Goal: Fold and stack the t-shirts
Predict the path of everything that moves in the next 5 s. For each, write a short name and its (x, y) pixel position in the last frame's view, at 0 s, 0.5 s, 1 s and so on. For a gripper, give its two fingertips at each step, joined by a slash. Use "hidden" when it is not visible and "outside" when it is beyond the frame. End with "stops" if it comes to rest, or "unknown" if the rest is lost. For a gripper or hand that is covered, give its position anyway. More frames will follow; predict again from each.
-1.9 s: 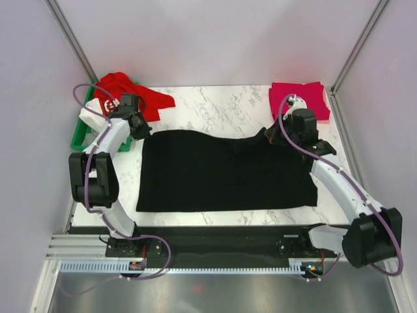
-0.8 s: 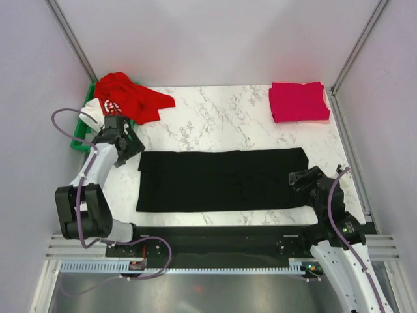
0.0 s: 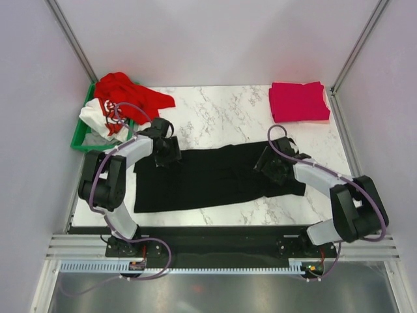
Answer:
black t-shirt: (218, 176) (214, 171) (215, 167) (216, 164) (216, 164) (216, 164) (216, 164) (216, 162) (215, 147) (214, 133) (214, 132)
robot's left gripper: (170, 166)/(182, 162) (171, 192)/(182, 187) (203, 201)/(213, 195) (210, 174)/(221, 169) (178, 214)/(189, 211) (176, 229)/(187, 227) (178, 228)/(188, 226) (189, 224)/(189, 224) (198, 181)/(198, 181) (190, 140)/(190, 140) (189, 140)/(189, 140)
robot's right gripper: (255, 171)/(269, 180) (225, 132)/(238, 138) (211, 107)/(223, 112) (214, 101)/(225, 108) (236, 118)/(253, 125) (246, 211)/(260, 212) (248, 217)/(256, 218) (251, 217)/(251, 217) (247, 174)/(247, 174) (249, 133)/(249, 133) (242, 131)/(242, 131)

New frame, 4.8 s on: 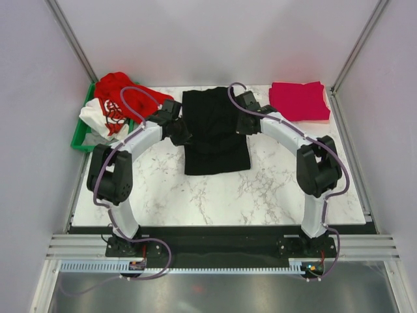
black t-shirt: (214, 132) (214, 132) (214, 132) (214, 132) (214, 132) (214, 132) (214, 132) (215, 132) (215, 136) (216, 158) (214, 158)
robot's left gripper: (191, 142)/(191, 142) (182, 142)/(194, 134) (171, 135)/(185, 127) (153, 162)/(170, 158) (149, 171)/(166, 167) (171, 174)/(184, 169) (184, 174)/(195, 169) (189, 168)/(195, 165) (194, 170)/(194, 170) (196, 187)/(196, 187) (185, 165)/(185, 165)
robot's right gripper: (243, 132)/(243, 132) (236, 126)/(251, 128) (232, 126)/(249, 128) (211, 155)/(227, 154) (207, 115)/(223, 116) (252, 149)/(267, 153) (245, 160)/(253, 164) (244, 161)/(251, 164) (249, 167)/(249, 167) (258, 184)/(258, 184) (255, 151)/(255, 151)

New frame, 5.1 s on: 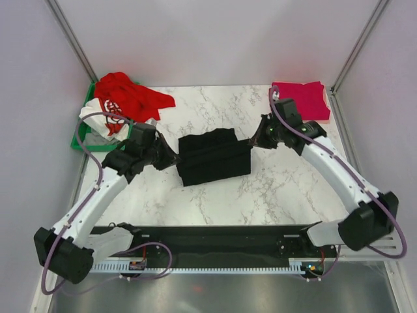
black t-shirt: (214, 157) (210, 154) (210, 146) (210, 146) (210, 143) (210, 140) (210, 140) (209, 141) (204, 144) (238, 130) (275, 104)
robot's left gripper: (181, 159)/(181, 159) (177, 140)/(177, 140) (177, 129)/(185, 121) (168, 122)/(178, 115) (194, 141)/(199, 139) (178, 119)/(185, 113) (163, 151)/(173, 147) (147, 168)/(159, 165) (141, 169)/(154, 166) (138, 169)/(151, 165) (136, 169)/(148, 165)
robot's right gripper: (251, 143)/(251, 143) (239, 127)/(239, 127) (236, 116)/(249, 122) (232, 125)/(241, 128) (219, 128)/(224, 130) (230, 113)/(242, 120) (233, 115)/(247, 121) (222, 129)/(234, 132) (219, 138)/(219, 138) (257, 115)/(257, 115) (282, 83)/(282, 83)

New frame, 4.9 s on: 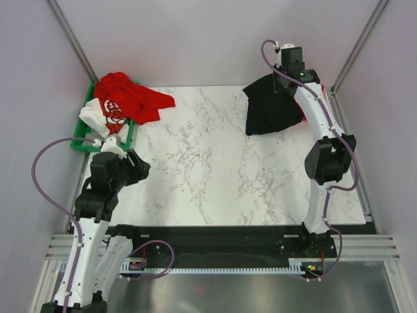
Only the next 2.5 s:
black t-shirt: (273, 106) (291, 91) (296, 93) (302, 100) stops
robot's right gripper: (280, 87)/(280, 87) (299, 67)/(299, 67) (304, 74)/(304, 74) (312, 80)/(331, 81) (314, 61)/(336, 67) (291, 78)/(314, 86)

